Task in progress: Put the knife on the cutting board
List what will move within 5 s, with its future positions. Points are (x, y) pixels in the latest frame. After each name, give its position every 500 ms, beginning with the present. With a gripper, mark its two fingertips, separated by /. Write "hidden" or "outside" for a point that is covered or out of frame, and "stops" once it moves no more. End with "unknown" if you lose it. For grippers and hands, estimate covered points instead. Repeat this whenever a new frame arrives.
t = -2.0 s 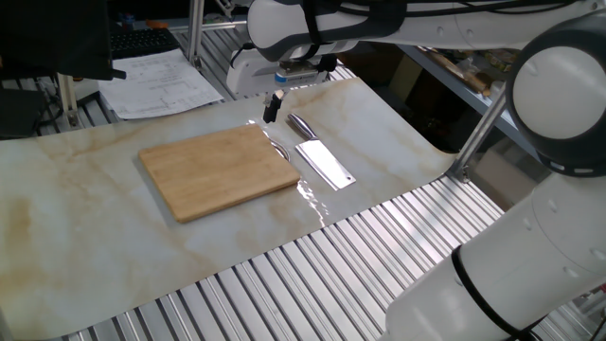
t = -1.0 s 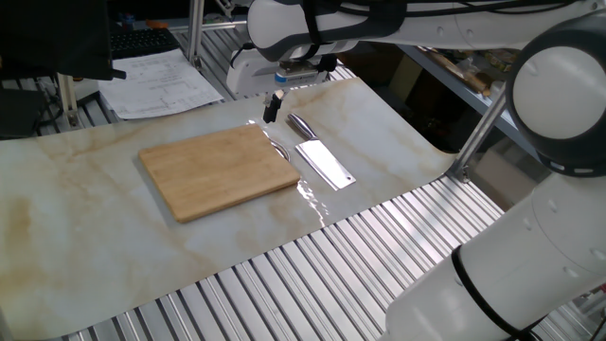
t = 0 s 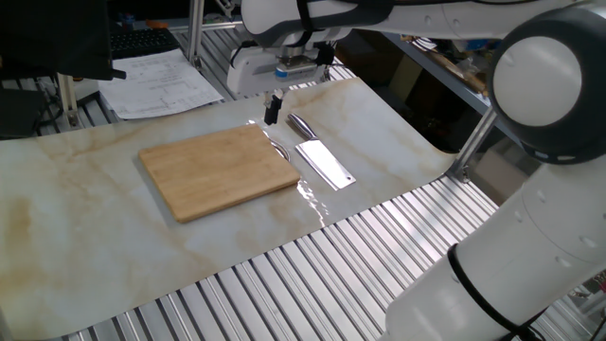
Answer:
gripper: (271, 122)/(271, 122) (271, 124)/(271, 124) (274, 128)/(274, 128) (275, 128)/(275, 128) (275, 127)/(275, 127) (276, 127)/(276, 127) (277, 126)/(277, 126) (281, 120)/(281, 120) (285, 111)/(285, 111) (287, 102)/(287, 102) (286, 99)/(286, 99)

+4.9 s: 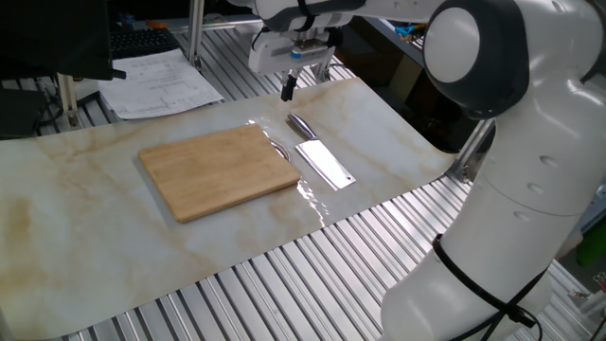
gripper: (286, 99)/(286, 99) (286, 99)/(286, 99) (284, 99)/(284, 99) (285, 99)/(285, 99) (287, 101)/(287, 101) (288, 105)/(288, 105) (285, 108)/(285, 108) (287, 108)/(287, 108) (287, 108)/(287, 108) (294, 111)/(294, 111) (305, 117)/(305, 117)

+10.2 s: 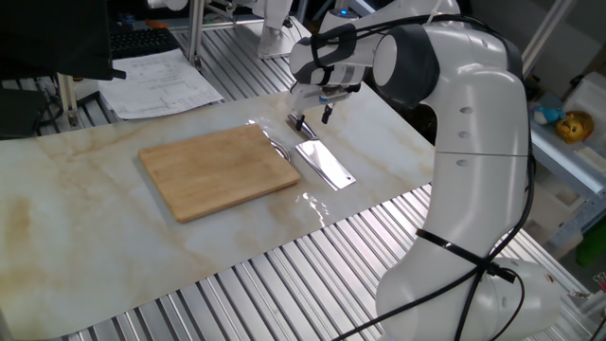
gripper: (311, 127)/(311, 127) (322, 125)/(300, 131) (321, 125)/(299, 132) (322, 126)/(299, 131) (321, 127)/(298, 133) (319, 129)/(296, 135) (320, 130)/(298, 136) stops

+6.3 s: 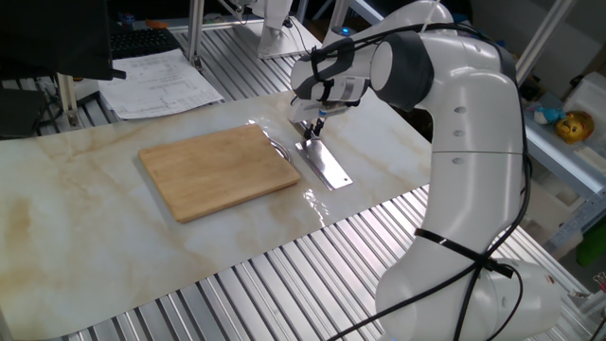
steel cleaver knife: (320, 156) (317, 156) (312, 156) (309, 154) (306, 152) (300, 150) (294, 147) (286, 149) (278, 150) (265, 153) (260, 154)
gripper: (318, 135)/(303, 139) (312, 137)/(307, 138) (310, 136)/(304, 136) (309, 132)/(303, 132) (308, 130)/(301, 130) (303, 125)/(297, 125) (298, 122)/(291, 122) (294, 124)/(287, 124) (284, 126)/(277, 126) (271, 131)/(264, 130) (267, 135)/(260, 135)

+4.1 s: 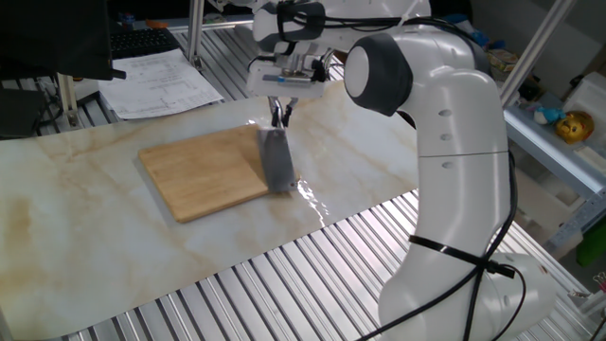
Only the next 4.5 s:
steel cleaver knife: (276, 151) (262, 153) (259, 154) (261, 154) (259, 155) (260, 156) (265, 157) (254, 160) (236, 163) (229, 165)
gripper: (283, 126)/(276, 126) (270, 132)/(263, 131) (267, 135)/(260, 134) (269, 134)/(262, 134) (272, 135)/(265, 134) (273, 136)/(265, 135) (272, 134)/(265, 134) (264, 138)/(256, 137) (250, 142)/(242, 141) (246, 145)/(238, 144)

